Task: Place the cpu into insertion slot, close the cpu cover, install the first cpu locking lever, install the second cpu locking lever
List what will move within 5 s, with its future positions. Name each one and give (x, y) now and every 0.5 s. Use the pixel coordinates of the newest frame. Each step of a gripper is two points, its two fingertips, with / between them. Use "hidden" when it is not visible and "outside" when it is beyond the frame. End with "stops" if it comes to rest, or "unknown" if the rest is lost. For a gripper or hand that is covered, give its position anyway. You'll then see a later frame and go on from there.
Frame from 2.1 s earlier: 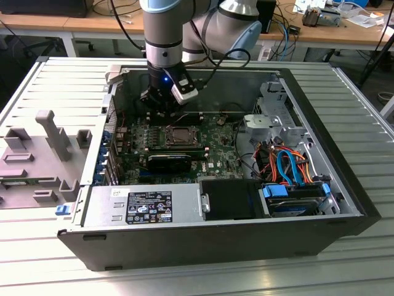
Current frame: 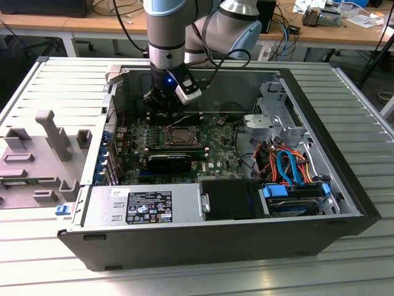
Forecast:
gripper: (170, 123)/(170, 123) (172, 124)/(172, 124) (177, 124)/(177, 124) (181, 124)/(180, 124) (183, 125)/(183, 125) (185, 125)/(185, 125) (186, 125)/(185, 125) (186, 123)/(185, 123) (186, 121)/(185, 121) (186, 124)/(186, 124) (186, 128)/(186, 128)

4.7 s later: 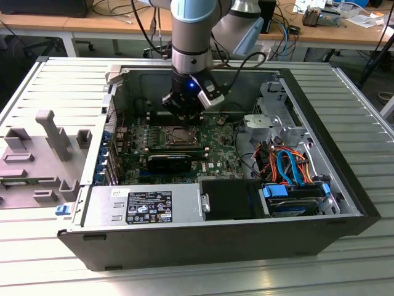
gripper: (186, 125)/(186, 125) (186, 129)/(186, 129) (187, 132)/(186, 132) (187, 129)/(187, 129) (187, 126)/(187, 126) (187, 124)/(187, 124) (187, 124)/(187, 124) (187, 124)/(187, 124) (187, 128)/(187, 128) (188, 130)/(187, 130) (192, 133)/(191, 133)

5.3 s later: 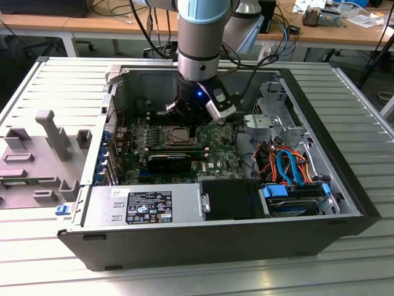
gripper: (192, 135)/(192, 135) (192, 140)/(192, 140) (195, 144)/(194, 144) (194, 146)/(194, 146) (191, 147)/(191, 147) (183, 148)/(183, 148) (182, 148)/(181, 148) (189, 150)/(189, 150) (194, 150)/(194, 150) stops

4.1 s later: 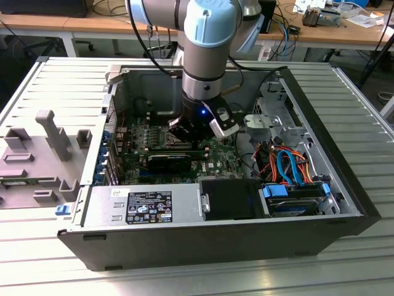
gripper: (194, 149)/(194, 149) (194, 147)/(194, 147) (194, 147)/(194, 147) (192, 147)/(192, 147) (184, 147)/(184, 147) (182, 149)/(182, 149) (187, 151)/(187, 151) (190, 148)/(190, 148) (191, 146)/(190, 146) (190, 145)/(190, 145) (186, 146)/(186, 146)

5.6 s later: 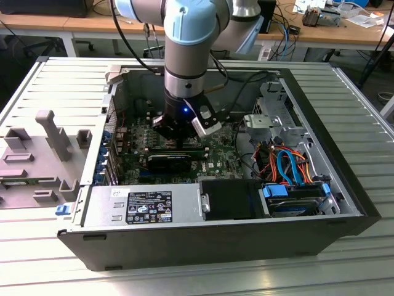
gripper: (179, 147)/(179, 147) (178, 147)/(178, 148) (178, 146)/(178, 146) (184, 149)/(184, 149) (192, 149)/(192, 149) (195, 148)/(195, 148) (194, 146)/(194, 146) (186, 145)/(186, 145) (179, 146)/(179, 146) (174, 147)/(174, 147) (171, 147)/(171, 147)

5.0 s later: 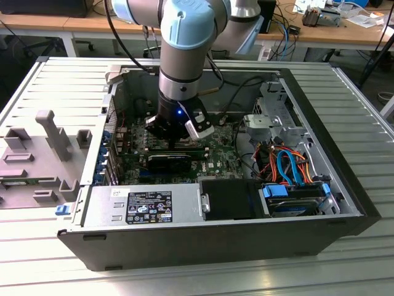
gripper: (171, 147)/(171, 147) (169, 148)/(169, 148) (165, 147)/(165, 147) (163, 147)/(162, 147) (163, 145)/(162, 145) (162, 146)/(162, 146) (162, 146)/(162, 146) (164, 144)/(163, 144) (171, 143)/(170, 143) (177, 142)/(177, 142) (181, 140)/(180, 140)

